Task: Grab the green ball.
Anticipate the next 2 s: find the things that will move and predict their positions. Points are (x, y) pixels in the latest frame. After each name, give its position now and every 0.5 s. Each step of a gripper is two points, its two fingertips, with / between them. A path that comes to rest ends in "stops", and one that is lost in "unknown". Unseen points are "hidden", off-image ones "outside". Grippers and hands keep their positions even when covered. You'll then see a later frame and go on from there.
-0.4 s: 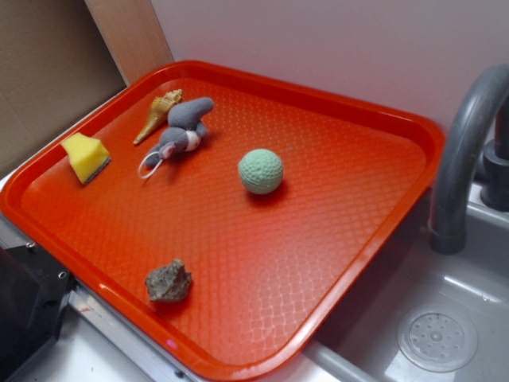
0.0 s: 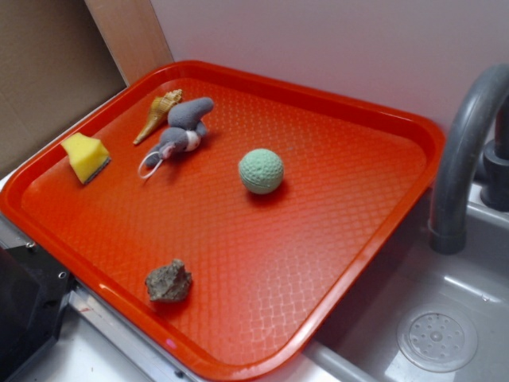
green dimpled ball: (261, 171) (261, 171) (261, 171) (220, 153) (162, 113)
robot's right gripper: outside (168, 81)/(196, 111) (297, 136)/(321, 171) (267, 147)/(279, 164) (207, 98)/(217, 109)

